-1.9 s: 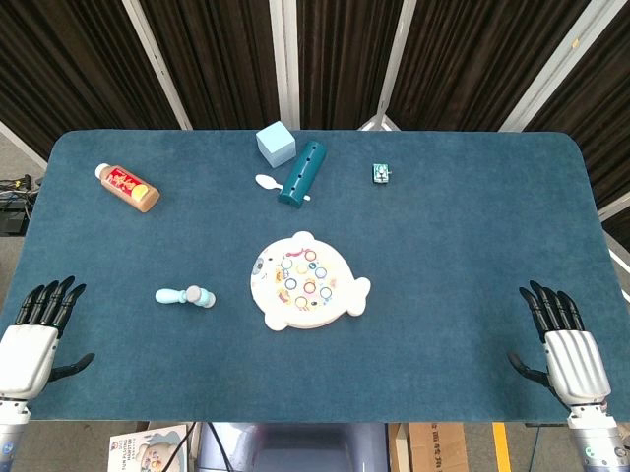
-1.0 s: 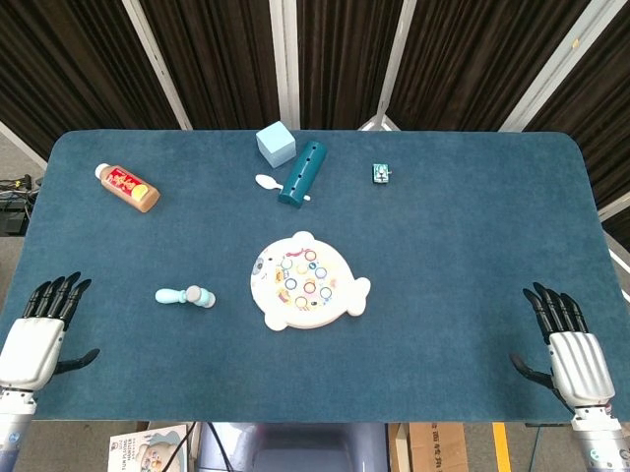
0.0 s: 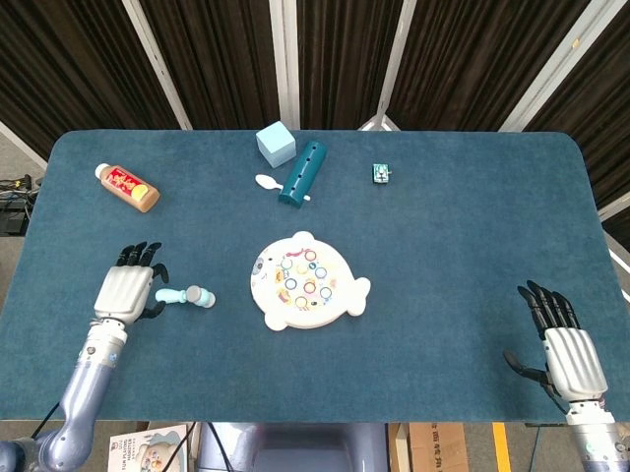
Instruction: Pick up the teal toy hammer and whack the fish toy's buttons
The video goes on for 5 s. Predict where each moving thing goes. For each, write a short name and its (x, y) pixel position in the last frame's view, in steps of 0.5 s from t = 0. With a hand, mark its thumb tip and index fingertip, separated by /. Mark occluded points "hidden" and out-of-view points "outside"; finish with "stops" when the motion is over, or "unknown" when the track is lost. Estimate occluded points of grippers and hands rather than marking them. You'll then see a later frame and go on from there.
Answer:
teal toy hammer: (187, 296) (187, 296) (187, 296) (187, 295) (187, 295) (188, 293) (197, 289) (214, 279) (234, 266) (258, 264) (264, 255)
left robot hand: (163, 303)/(166, 281) (179, 302)/(182, 284) (187, 303)/(190, 283) (190, 302)/(193, 283) (190, 302)/(193, 285) (191, 301)/(194, 284) (199, 298)/(202, 280) (214, 289)/(218, 271) (237, 274)/(237, 256) (259, 271)/(260, 252) (265, 262)/(266, 243)

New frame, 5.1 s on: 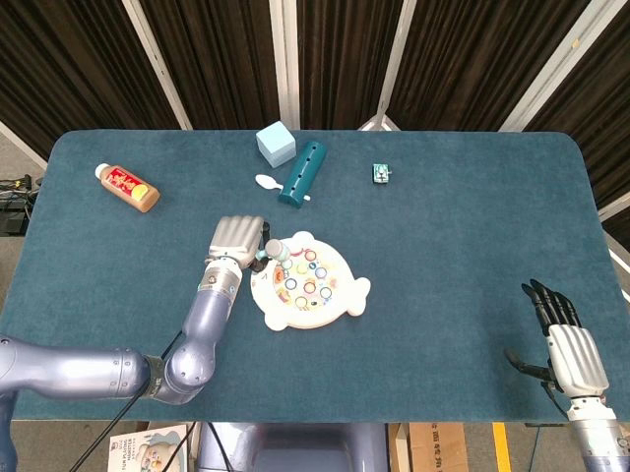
teal toy hammer: (265, 253) (266, 253) (270, 257) (272, 263) (275, 259) (282, 257) (287, 264) (297, 266) (308, 269) stops
left robot hand: (266, 260)/(266, 241) (267, 259)/(267, 240) (271, 264)/(271, 245) (273, 269)/(273, 251) (277, 267)/(277, 248) (285, 265)/(285, 246) (289, 272)/(290, 254) (299, 274)/(300, 256) (310, 277)/(312, 258) stops

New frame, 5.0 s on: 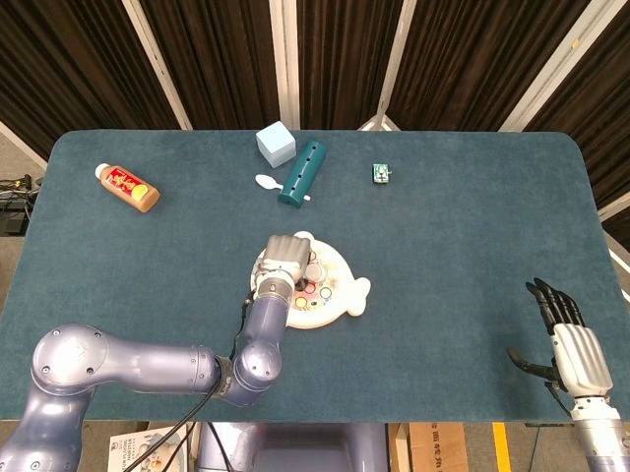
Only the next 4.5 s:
teal toy hammer: (304, 272) (310, 268) (278, 267) (220, 277) (193, 299) (192, 313) (186, 314) (183, 317) (182, 326) (182, 328)
left robot hand: (306, 281)/(308, 261) (314, 276)/(315, 256) (281, 276)/(282, 256) (222, 287)/(224, 265) (195, 307)/(199, 286) (195, 321)/(200, 300) (186, 325)/(196, 300) (177, 324)/(189, 285) (170, 314)/(179, 253) (131, 335)/(129, 267)

